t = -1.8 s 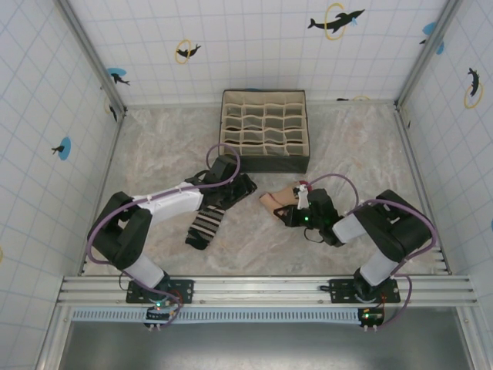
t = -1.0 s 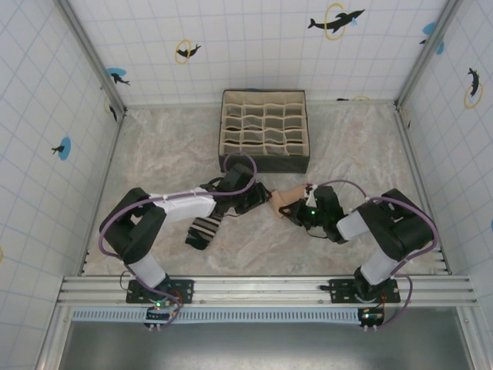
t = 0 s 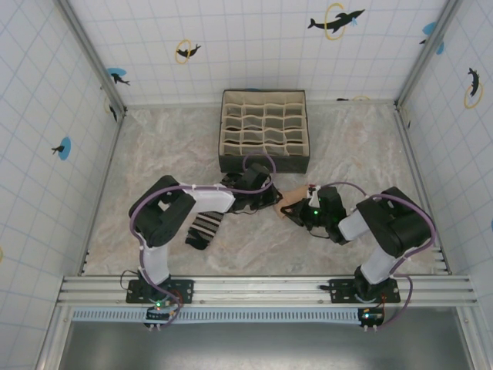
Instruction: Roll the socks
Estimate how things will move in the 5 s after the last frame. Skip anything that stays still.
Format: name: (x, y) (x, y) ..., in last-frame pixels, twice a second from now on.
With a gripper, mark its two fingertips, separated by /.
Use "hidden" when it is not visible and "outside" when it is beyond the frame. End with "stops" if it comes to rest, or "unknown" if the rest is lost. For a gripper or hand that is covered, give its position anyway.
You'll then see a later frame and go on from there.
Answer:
tan and red socks: (293, 200) (293, 199) (281, 200) (279, 203) (274, 203) (272, 202) (271, 202) (272, 201) (273, 200) stops
robot's left gripper: (275, 200)/(281, 197) (275, 196)/(279, 195) (262, 197)/(265, 196) (261, 202)/(264, 201) (260, 206)/(263, 204) (254, 206)/(258, 204) (253, 206)/(257, 205) (254, 207)/(257, 206) (255, 208)/(259, 207) (252, 208)/(260, 204) (247, 201)/(266, 190)
robot's right gripper: (284, 211)/(285, 213) (281, 206)/(288, 211) (291, 201)/(304, 207) (290, 196)/(302, 200) (286, 188)/(287, 189) (275, 181)/(284, 182) (266, 204)/(284, 194) (269, 230)/(283, 215) (260, 227)/(269, 214) (265, 217)/(267, 215) (266, 214)/(268, 213)

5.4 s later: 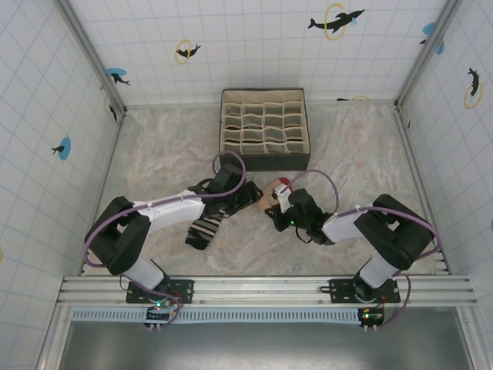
robot's left gripper: (245, 203)/(262, 194) (249, 205)/(263, 197) (255, 201)/(264, 196) (257, 198)/(260, 196) (254, 200)/(256, 199) (254, 202)/(257, 200) (240, 203)/(256, 193) (242, 195)/(257, 186) (254, 200)/(267, 194) (255, 201)/(266, 197) (265, 195)/(265, 195)
robot's right gripper: (267, 211)/(269, 210) (267, 210)/(269, 210) (269, 211)/(270, 211) (266, 214)/(280, 212) (262, 224)/(277, 211) (261, 214)/(267, 208) (268, 208)/(271, 206) (271, 205)/(274, 204) (271, 208)/(273, 208) (270, 207)/(272, 208) (271, 207)/(277, 210)

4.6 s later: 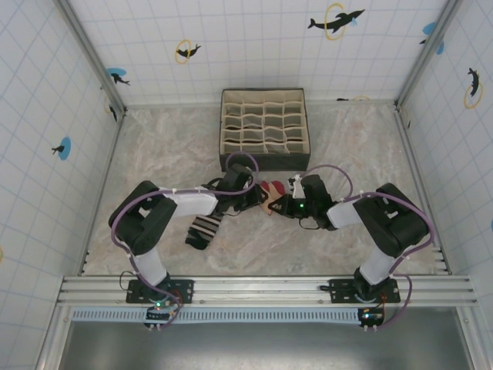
tan and red socks: (273, 196) (274, 194) (274, 198) (275, 201) (277, 198) (278, 197) (279, 198) (280, 198) (284, 197) stops
robot's left gripper: (257, 200)/(266, 196) (264, 195)/(265, 194) (264, 201)/(265, 200) (265, 205)/(267, 204) (253, 208)/(268, 201) (252, 198)/(267, 191) (257, 203)/(270, 197) (265, 201)/(277, 195) (277, 196)/(278, 196) (284, 196)/(286, 195) (282, 197)/(284, 197)
robot's right gripper: (270, 207)/(272, 207) (272, 209)/(282, 211) (265, 221)/(282, 208) (266, 220)/(277, 209) (273, 211)/(274, 210) (276, 209)/(278, 208) (279, 208)/(280, 208) (280, 206)/(282, 207) (282, 206)/(283, 207) (283, 195)/(297, 202) (284, 196)/(295, 200)

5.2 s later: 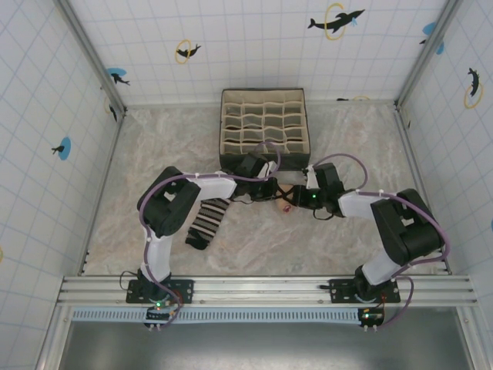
tan and red socks: (287, 198) (289, 199) (291, 187) (290, 159) (283, 136) (275, 123) (273, 121) (274, 121) (274, 123) (274, 126) (274, 130)
robot's left gripper: (281, 197)/(284, 197) (277, 197)/(288, 194) (268, 186)/(283, 182) (237, 160)/(254, 158) (219, 153)/(236, 149) (218, 157)/(233, 153) (222, 148)/(238, 144) (230, 140)/(247, 134) (230, 147)/(247, 140) (233, 148)/(249, 140) (246, 133)/(262, 122)
robot's right gripper: (283, 197)/(293, 199) (287, 197)/(289, 197) (296, 189)/(298, 189) (295, 157)/(297, 156) (288, 139)/(290, 139) (278, 122)/(280, 121) (275, 120)/(277, 119) (277, 125)/(279, 125) (277, 122)/(279, 121) (277, 126)/(279, 125) (278, 128)/(280, 127)

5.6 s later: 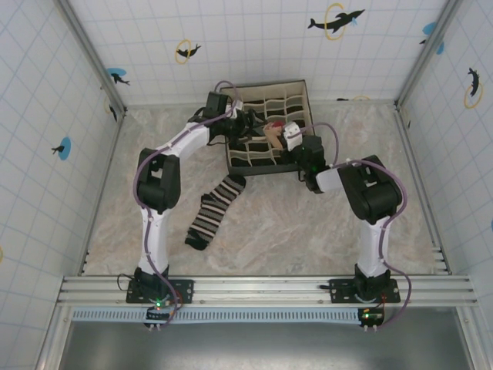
tan and red socks: (275, 134) (270, 142) (274, 144) (277, 147) (281, 150) (283, 154) (282, 155) (280, 154) (280, 150) (280, 141) (280, 131)
black striped socks: (215, 211) (210, 218) (211, 221) stops
fabric divider box: (270, 129) (270, 142) (273, 144) (275, 146) (275, 146) (275, 146) (274, 146) (272, 146) (272, 143) (272, 133) (271, 124)
robot's left gripper: (252, 137)/(267, 123) (246, 138)/(260, 124) (246, 138)/(260, 123) (246, 135)/(260, 121) (245, 135)/(260, 121) (245, 134)/(260, 120) (246, 127)/(259, 113) (241, 111)/(254, 95) (221, 147)/(236, 132) (209, 184)/(227, 172) (202, 199)/(221, 188)
robot's right gripper: (279, 136)/(280, 135) (274, 143)/(276, 142) (278, 146)/(280, 144) (280, 150)/(284, 147) (284, 153)/(291, 148) (287, 153)/(297, 147) (285, 147)/(296, 143) (265, 181)/(279, 176) (253, 188)/(269, 186) (252, 159)/(266, 161) (243, 178)/(255, 178)

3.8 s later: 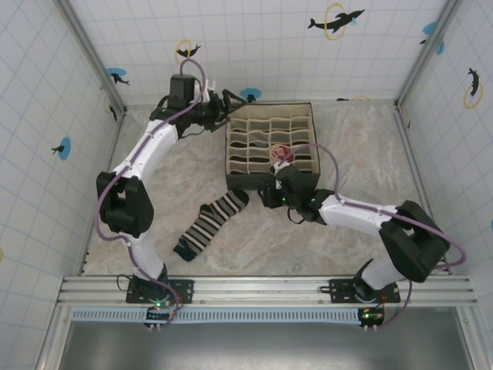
tan and red socks: (280, 154) (280, 145) (280, 135) (280, 129) stops
black striped socks: (211, 223) (211, 223) (211, 223) (211, 223) (211, 223) (226, 215) (254, 202) (263, 197) stops
fabric divider box: (272, 146) (272, 137) (271, 127) (271, 122) stops
robot's left gripper: (231, 118)/(245, 103) (213, 168)/(230, 154) (204, 199)/(223, 187) (200, 204)/(220, 194) (199, 210)/(219, 199) (199, 211)/(219, 201) (205, 213)/(223, 203) (217, 214)/(234, 204) (227, 217)/(242, 207) (231, 216)/(238, 210) (234, 218)/(235, 217)
robot's right gripper: (259, 191)/(274, 188) (251, 174)/(266, 174) (247, 159)/(260, 160) (239, 193)/(250, 193) (242, 198)/(248, 198) (262, 193)/(263, 193) (296, 180)/(296, 181) (290, 177)/(315, 175) (287, 184)/(314, 178) (268, 219)/(288, 204) (247, 236)/(259, 220)

